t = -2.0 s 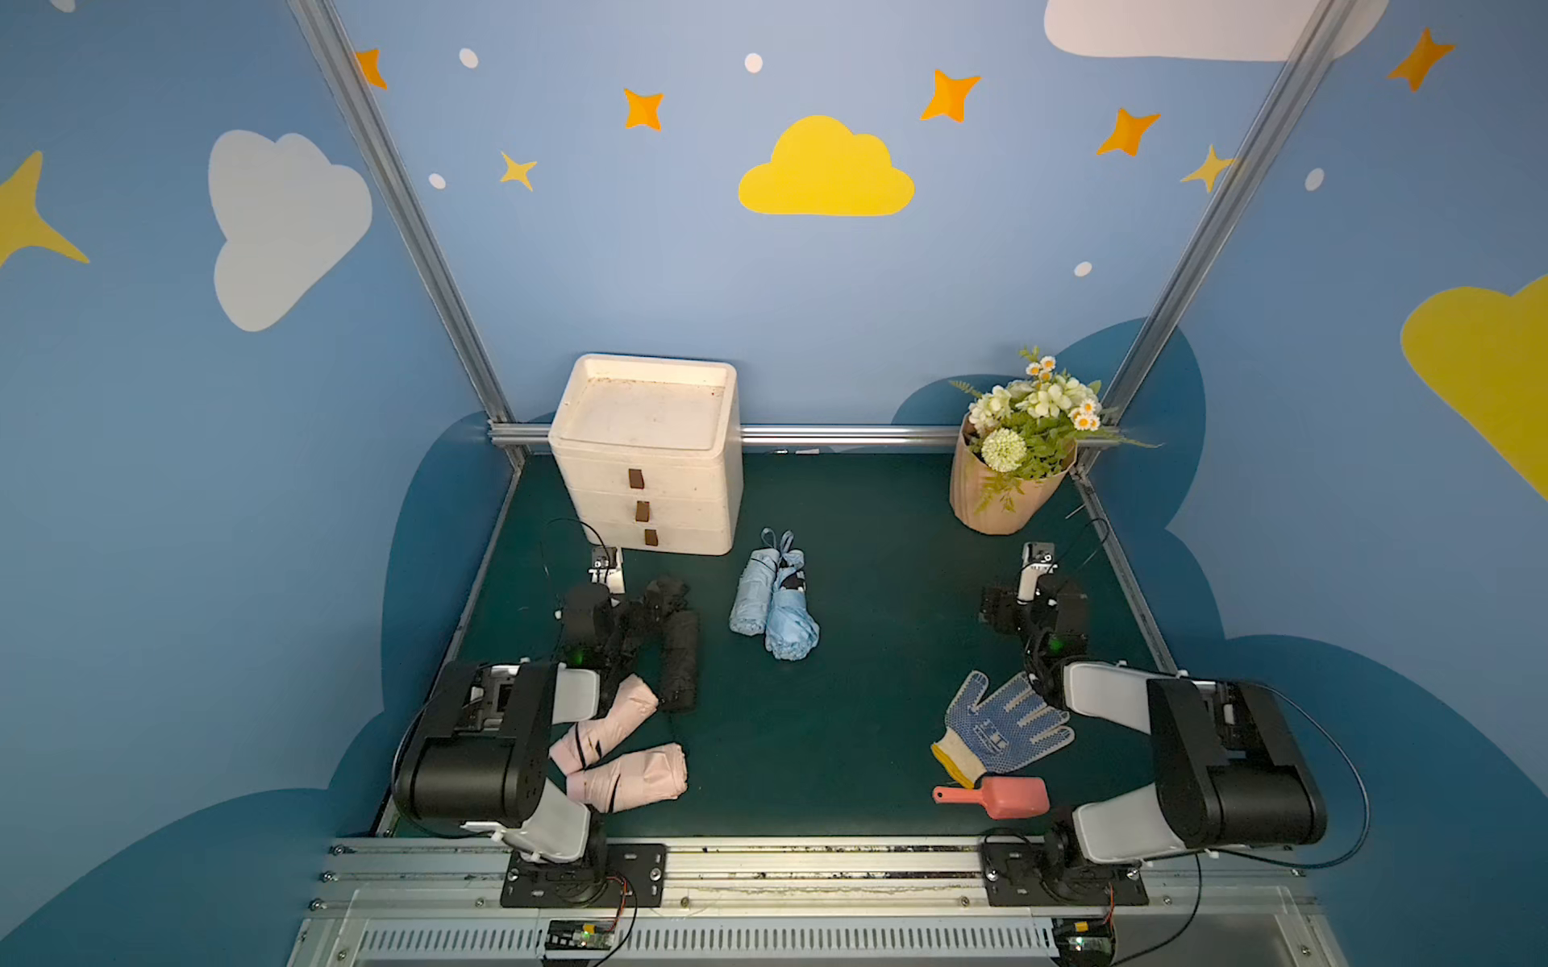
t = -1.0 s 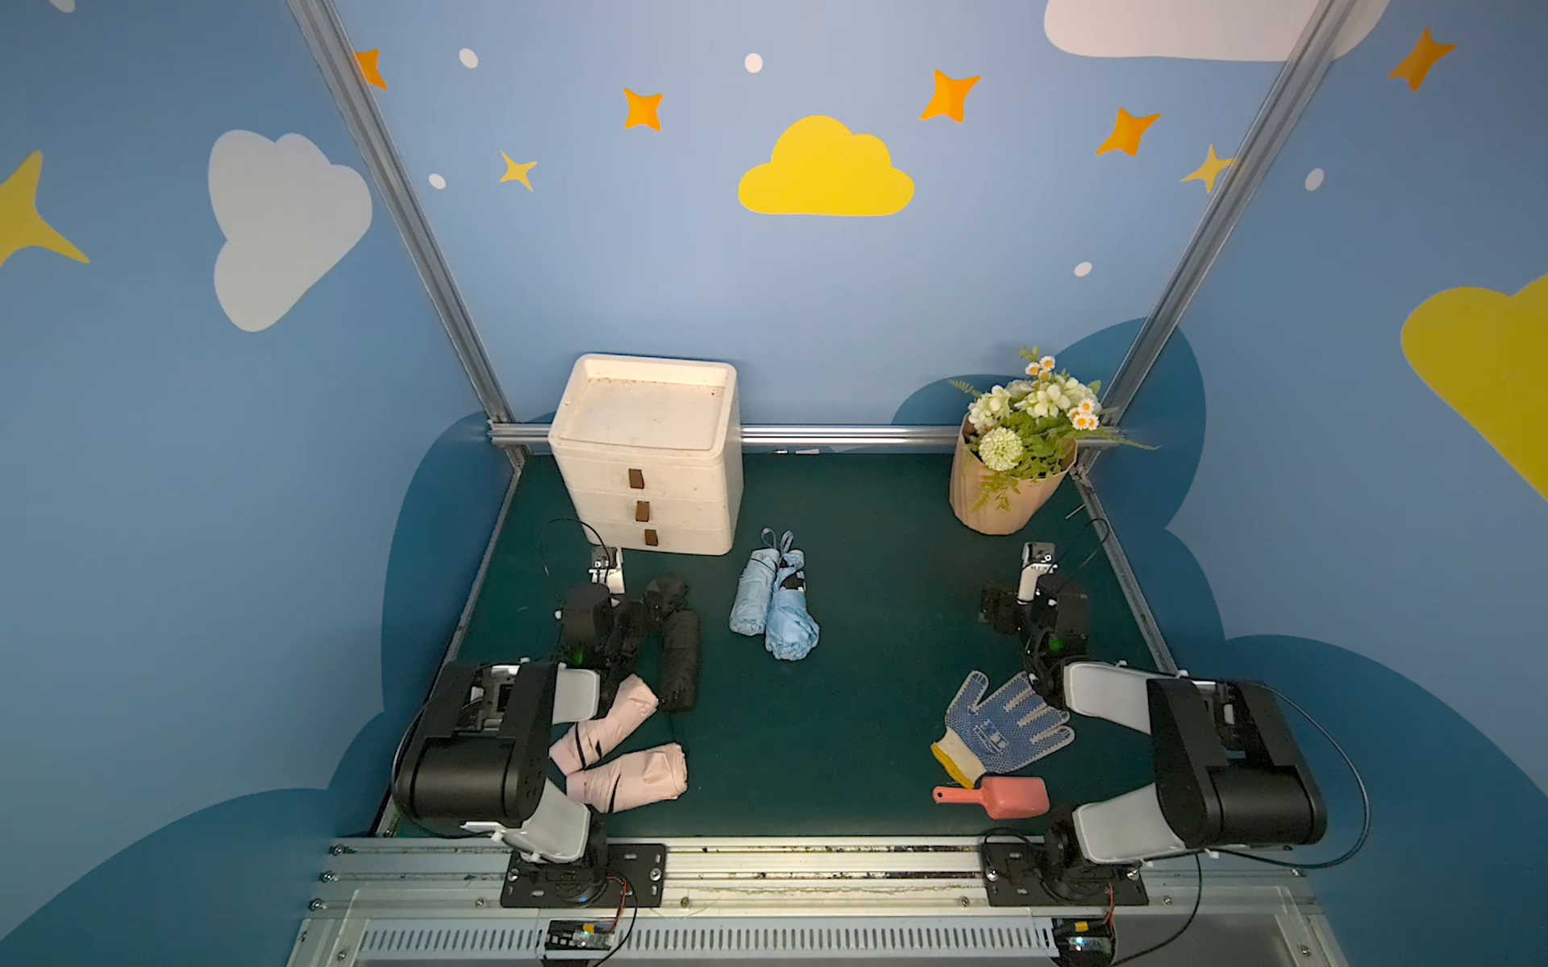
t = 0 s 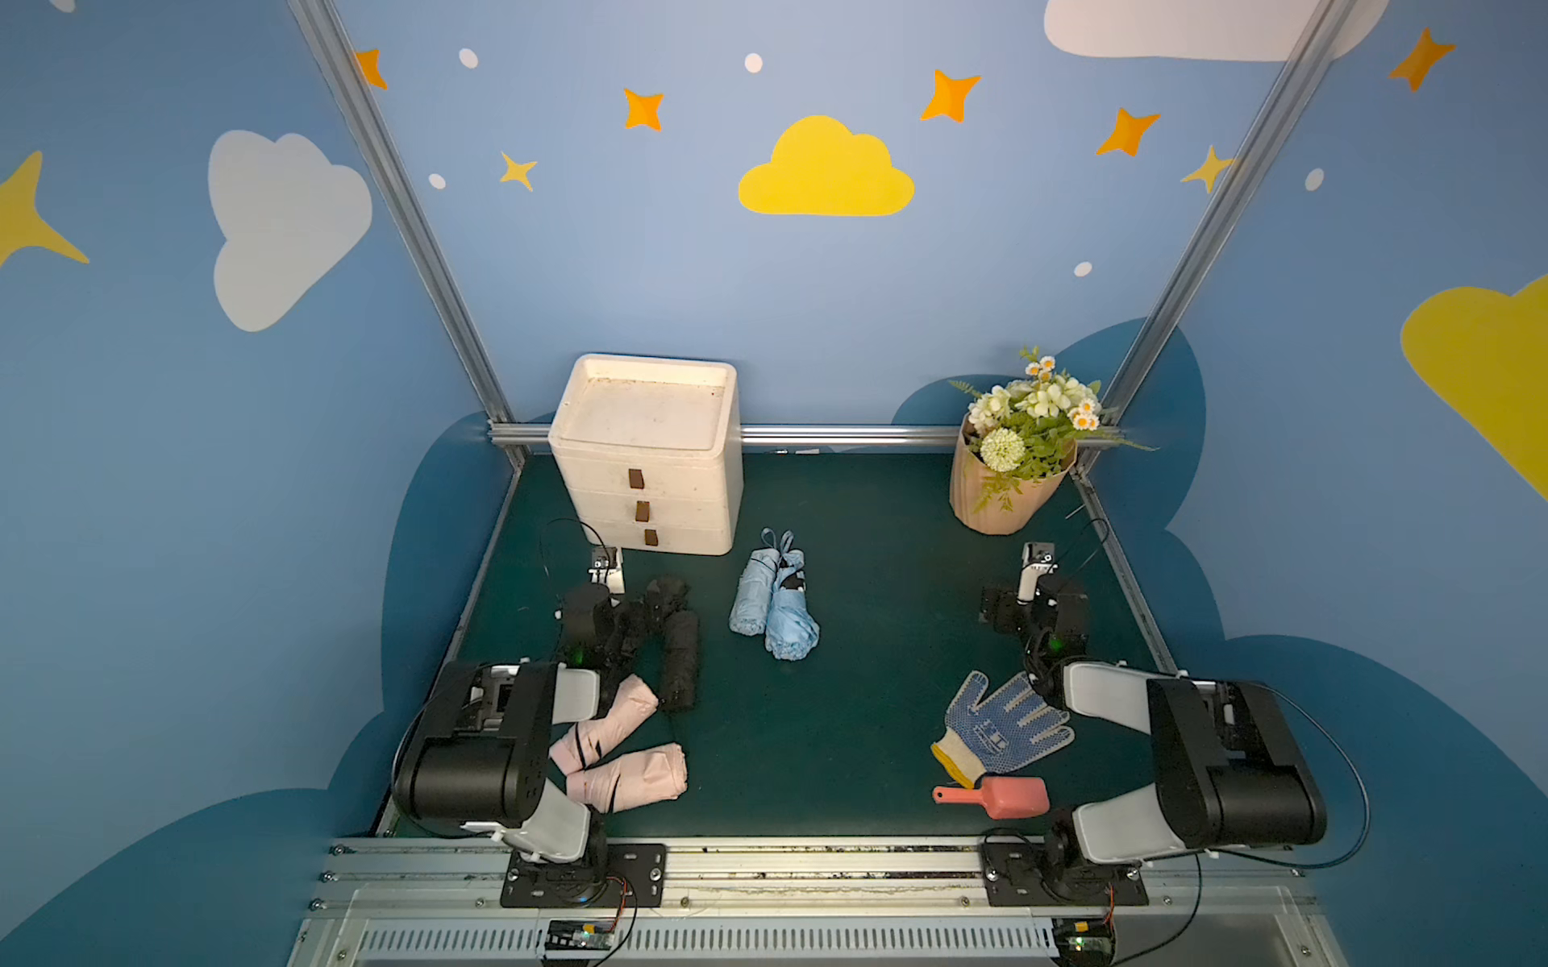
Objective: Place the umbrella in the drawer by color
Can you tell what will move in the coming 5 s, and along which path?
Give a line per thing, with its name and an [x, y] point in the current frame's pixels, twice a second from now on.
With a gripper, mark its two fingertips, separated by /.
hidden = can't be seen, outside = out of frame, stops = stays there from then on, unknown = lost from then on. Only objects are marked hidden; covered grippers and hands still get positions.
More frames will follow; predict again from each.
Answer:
left gripper: [658, 604]/[658, 616] [631, 573]/[639, 596] [605, 542]/[619, 575] [590, 516]/[613, 550] [576, 491]/[607, 525] [622, 493]/[653, 534] [612, 496]/[636, 549] [612, 447]/[638, 490] [587, 342]/[607, 383] [582, 378]/[593, 412] [600, 385]/[608, 423]

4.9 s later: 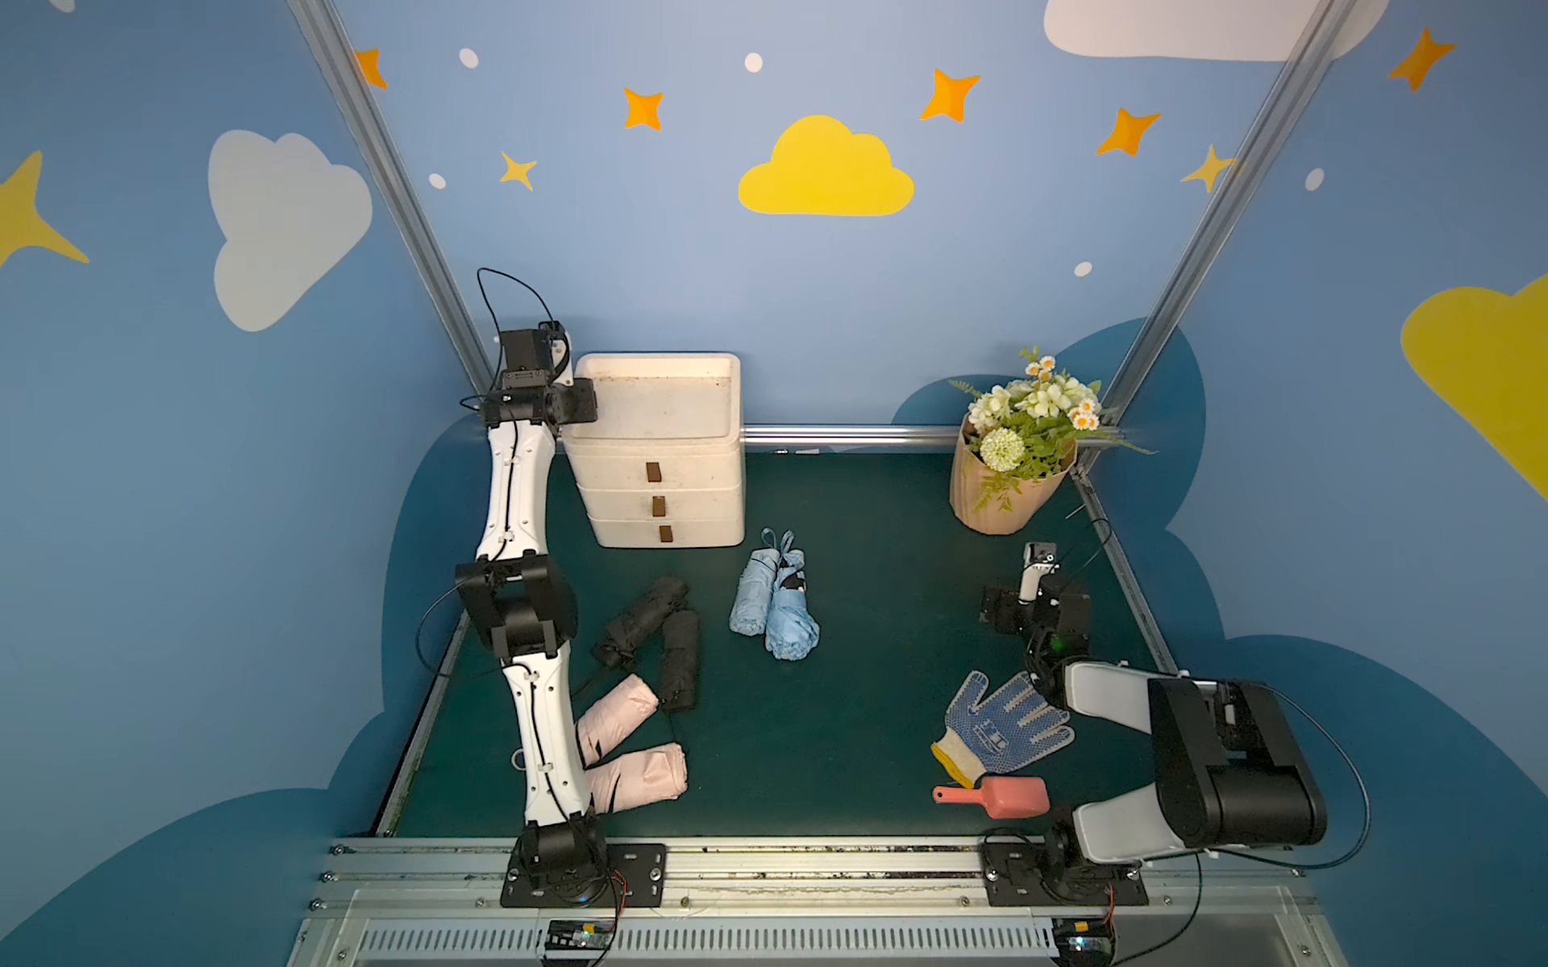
white drawer cabinet: [658, 447] [719, 463] [777, 491] [792, 497] [800, 498] [810, 499] [819, 500] stops
blue umbrella with black patches: [791, 609] [791, 609] [804, 645] [805, 654] stops
light blue folded umbrella: [755, 590] [755, 594] [761, 622] stops
left gripper: [588, 380]/[595, 418] [651, 407]/[661, 443] [707, 442]/[715, 479] [722, 451]/[731, 485] [732, 454]/[739, 485] [740, 451]/[746, 483] [748, 447]/[754, 481] stops
right gripper: [984, 597]/[982, 616] [1016, 561]/[1007, 589] [955, 588]/[957, 621] [836, 564]/[849, 600] [814, 559]/[826, 585] [822, 572]/[832, 594] [830, 586]/[837, 604] [842, 605]/[849, 625] [852, 634]/[864, 667] [853, 612]/[867, 644] [841, 597]/[848, 617]

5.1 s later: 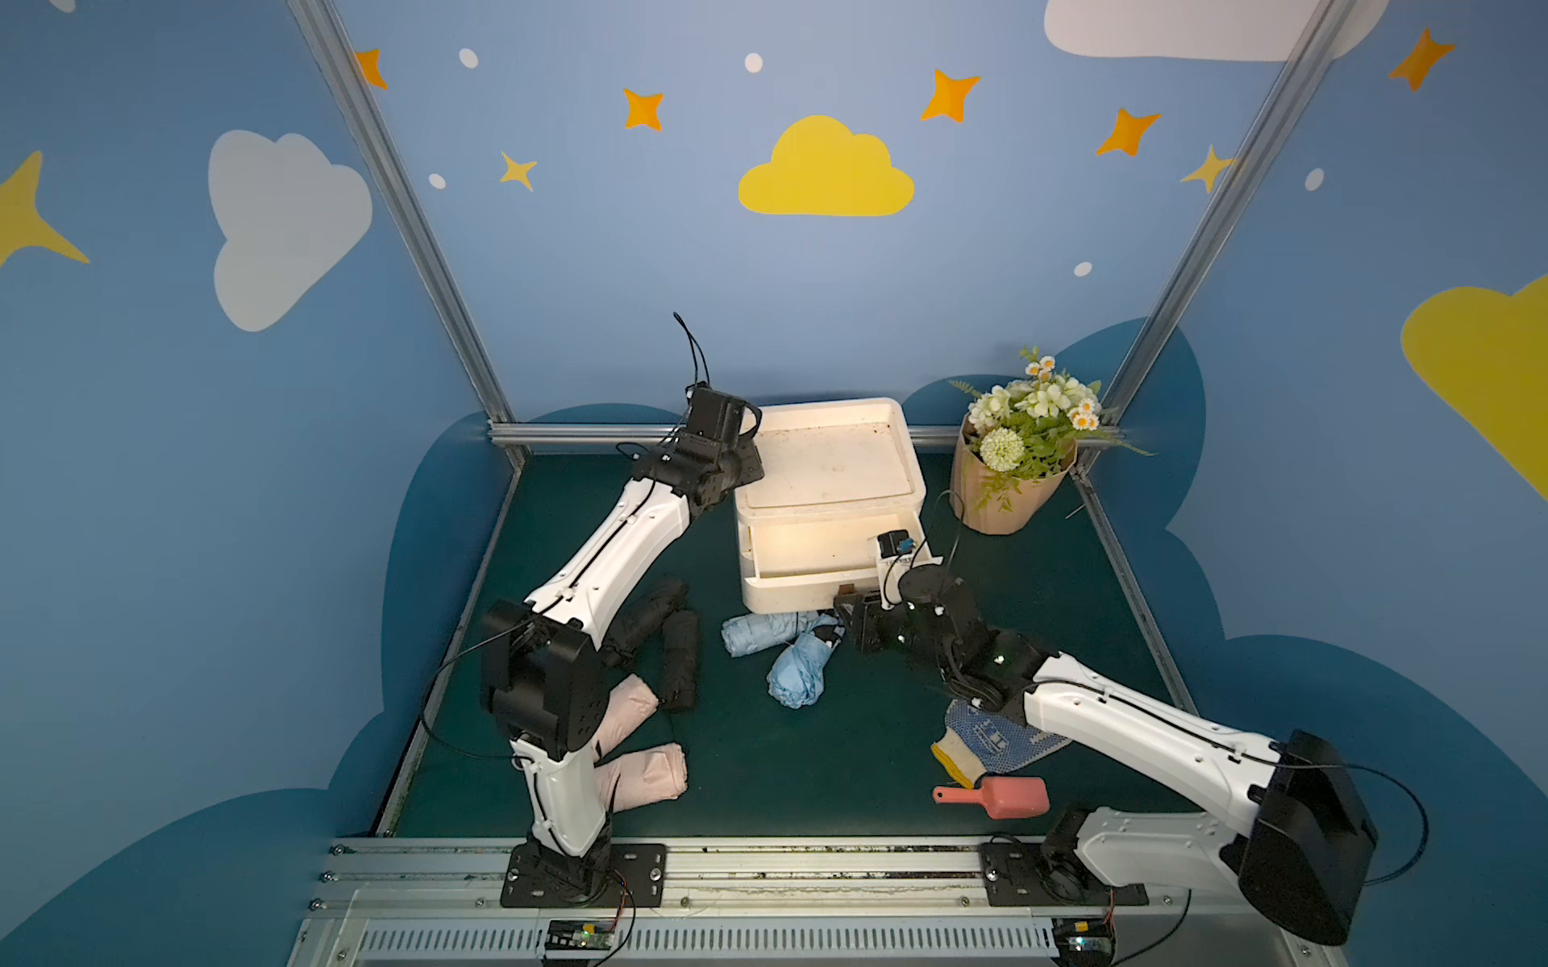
blue umbrella with black patches: [805, 660] [805, 660] [805, 660] [805, 660] [805, 660] [805, 660] [805, 660] [813, 658] [855, 662] [879, 620] [891, 587]
left gripper: [755, 445]/[759, 479] [755, 445]/[759, 479] [755, 445]/[759, 479] [754, 444]/[759, 478] [762, 467]/[765, 506] [813, 604]/[793, 653] [786, 682]/[825, 723] [791, 679]/[822, 703] [829, 683]/[849, 701] [843, 653]/[854, 664] [858, 632]/[864, 641]
right gripper: [837, 595]/[842, 612] [839, 593]/[843, 608] [844, 598]/[850, 617] [856, 623]/[872, 654] [884, 634]/[907, 673] [938, 650]/[953, 691] [924, 662]/[946, 703] [922, 662]/[943, 703] [932, 664]/[949, 706] [914, 665]/[941, 663] [891, 649]/[908, 642]

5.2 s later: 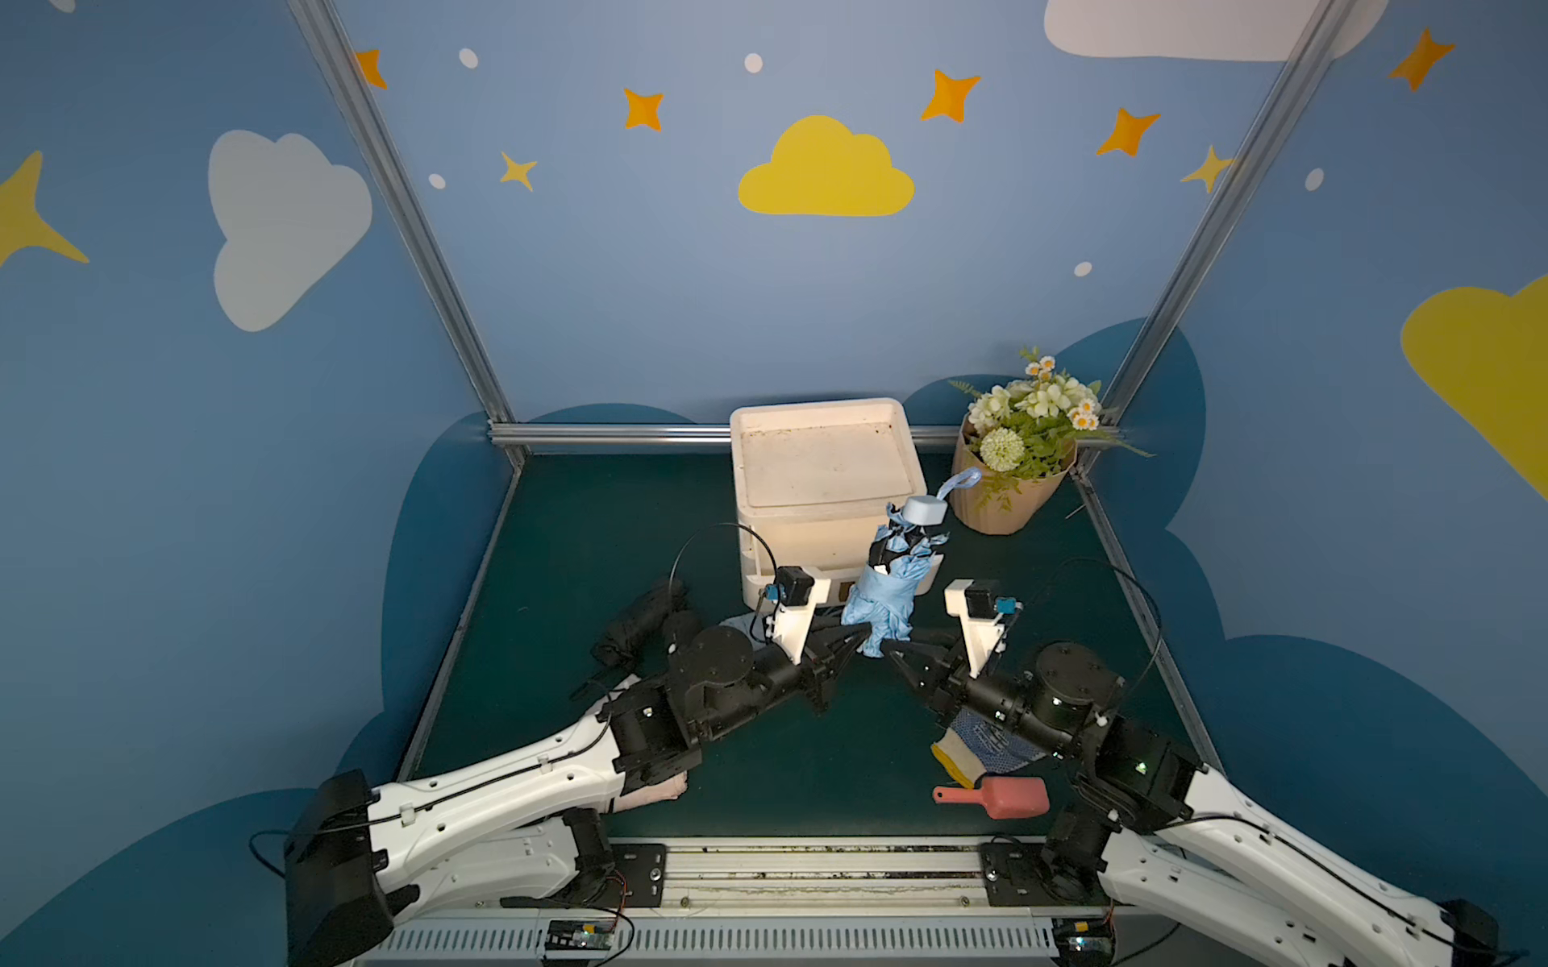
blue umbrella with black patches: [895, 578] [890, 552] [884, 532] [874, 533] [848, 533] [827, 542] stops
light blue folded umbrella: [769, 629] [769, 629] [769, 629] [769, 629] [769, 629] [769, 629] [769, 629] [769, 629] [772, 631] [783, 644] [795, 657]
left gripper: [863, 626]/[868, 636] [815, 617]/[812, 650] [753, 615]/[740, 674] [729, 631]/[719, 689] [732, 632]/[722, 689] [737, 630]/[728, 688] [733, 633]/[730, 684] [720, 641]/[725, 678] [734, 613]/[739, 642] [742, 633]/[747, 662] [750, 652]/[755, 681]
right gripper: [883, 643]/[895, 638] [895, 596]/[908, 589] [901, 551]/[917, 539] [882, 545]/[894, 525] [859, 544]/[870, 525] [842, 551]/[851, 529] [853, 588]/[864, 574] [878, 652]/[892, 657] [874, 674]/[888, 682] stops

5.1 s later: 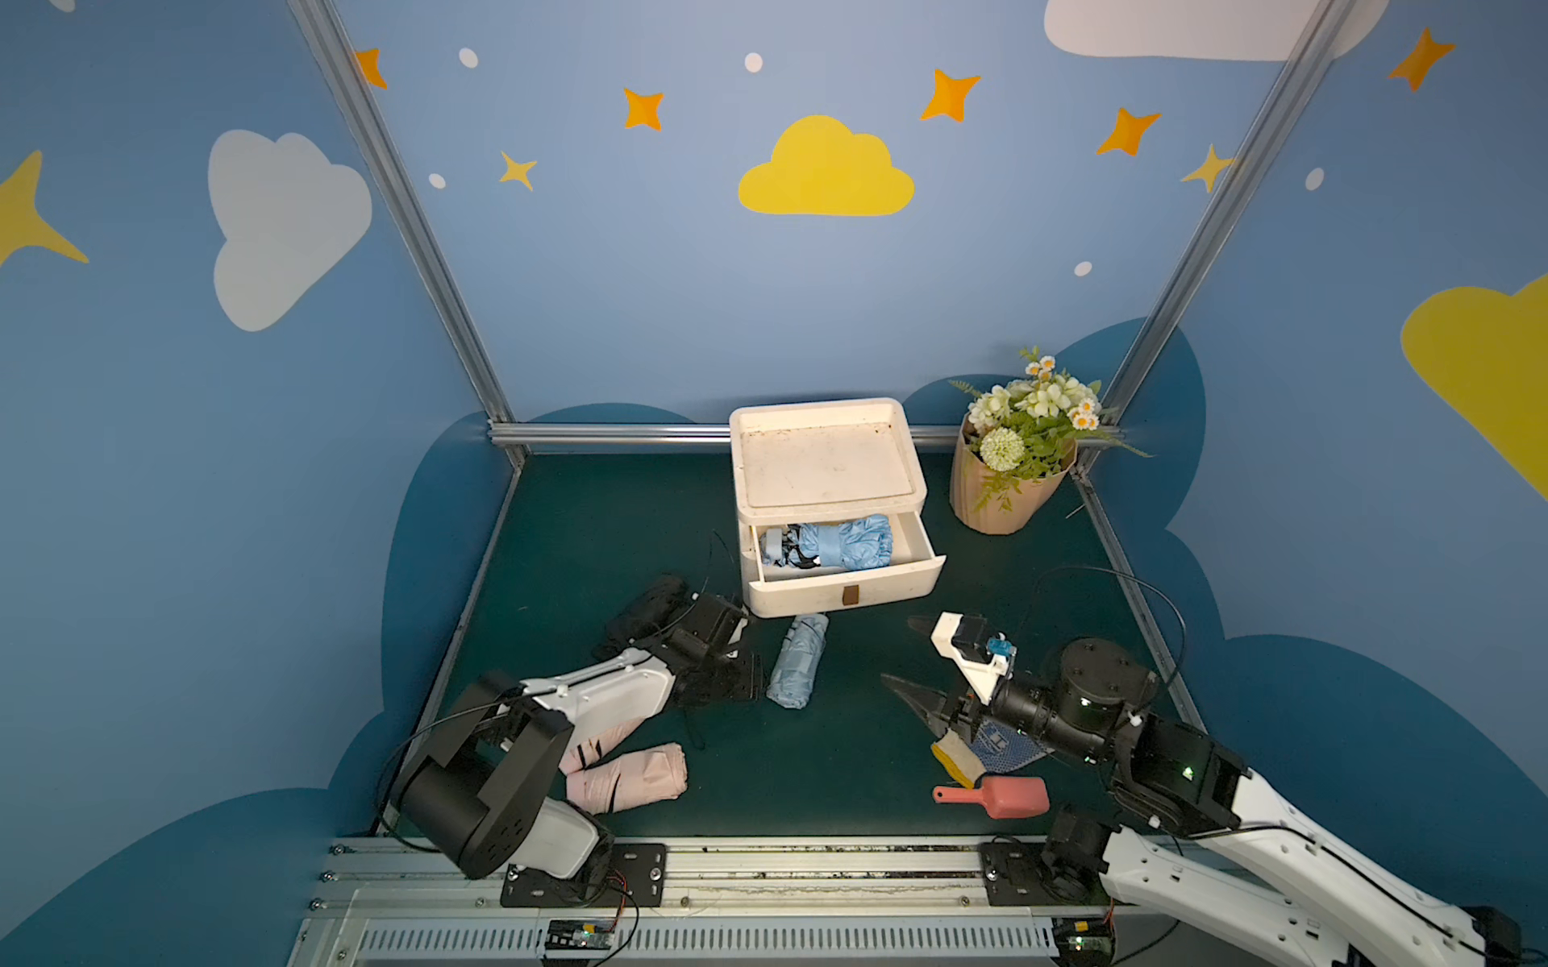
light blue folded umbrella: [798, 660] [798, 660] [798, 660] [798, 660] [803, 661] [825, 665] [886, 667] [900, 637] [882, 567] [886, 549] [895, 544]
left gripper: [752, 658]/[757, 687] [760, 678]/[759, 712] [799, 684]/[792, 724] [780, 688]/[811, 707] [781, 688]/[815, 703] [799, 688]/[824, 705] [843, 687]/[856, 700] [851, 657]/[860, 666] [839, 600]/[848, 609] [843, 585]/[851, 595] [838, 581]/[858, 600]
right gripper: [880, 674]/[893, 679] [878, 674]/[890, 679] [886, 674]/[899, 676] [936, 674]/[966, 630] [945, 674]/[978, 623] [948, 674]/[982, 623] [963, 666]/[1001, 616] [955, 653]/[992, 606] [886, 632]/[910, 599] [856, 614]/[879, 595] [867, 604]/[889, 592]

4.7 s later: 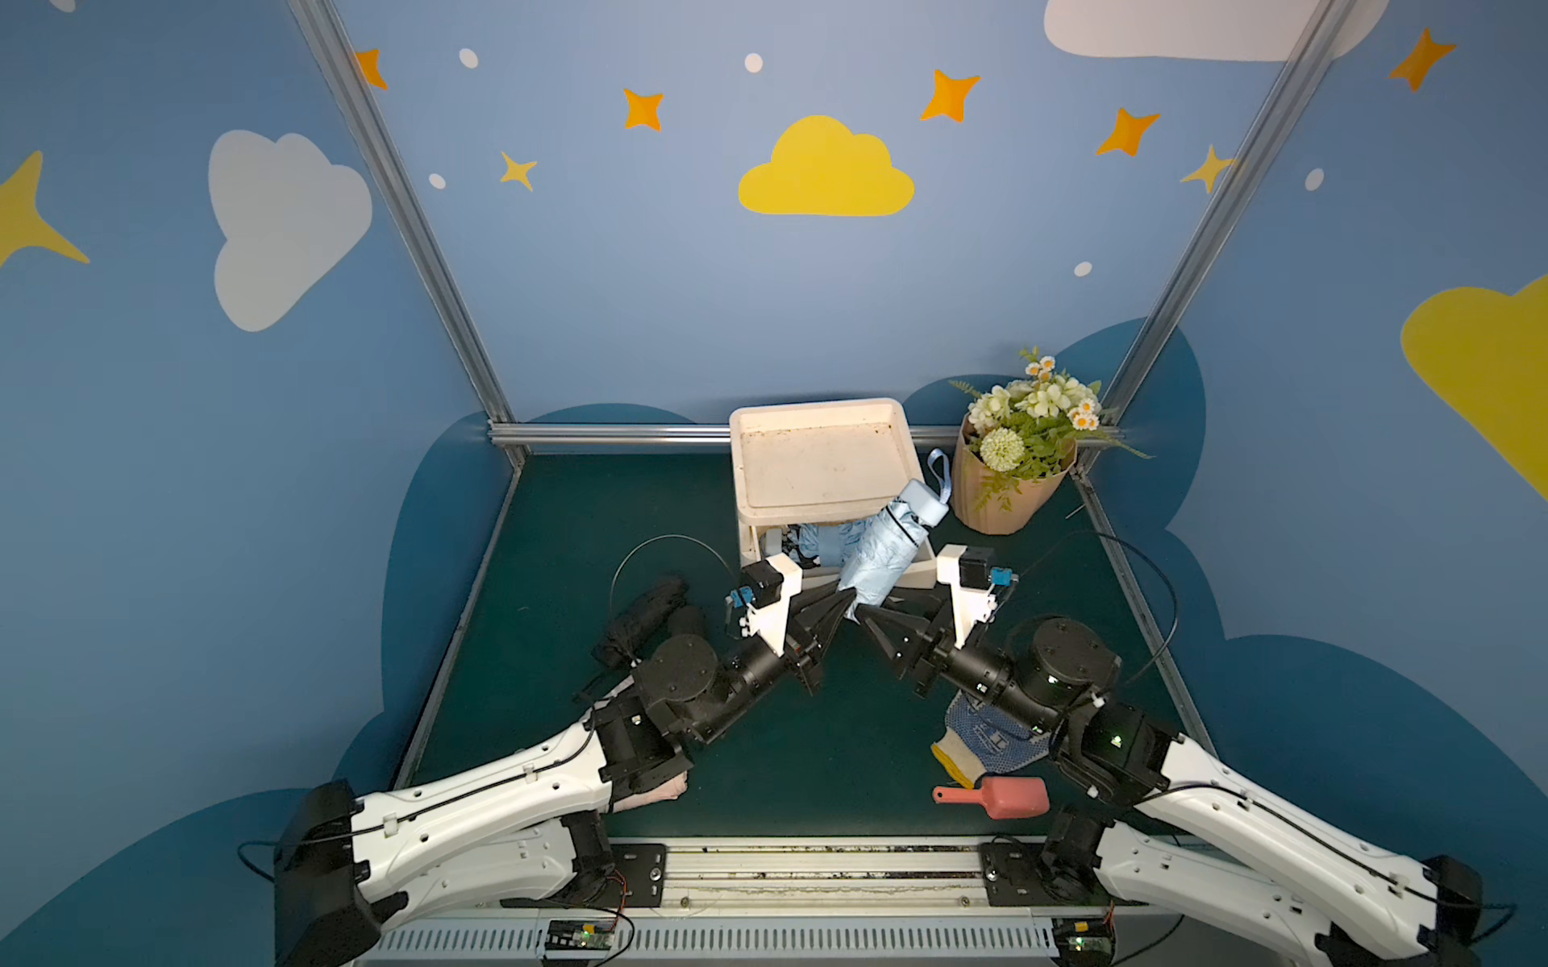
light blue folded umbrella: [890, 549] [898, 541] [899, 536] [869, 545] [839, 555] stops
left gripper: [847, 585]/[854, 595] [832, 578]/[861, 604] [813, 577]/[855, 617] [780, 596]/[800, 645] [746, 616]/[745, 673] [731, 624]/[722, 685] [729, 624]/[720, 686] [726, 624]/[719, 686] [734, 572]/[730, 629] [743, 507]/[744, 558] [757, 454]/[762, 500]
right gripper: [854, 609]/[878, 595] [875, 600]/[895, 591] [889, 591]/[906, 584] [874, 582]/[888, 570] [858, 574]/[871, 555] [853, 571]/[865, 548] [857, 572]/[868, 547] [860, 573]/[870, 547] [860, 590]/[877, 587] [859, 611]/[885, 637] [856, 624]/[883, 662]

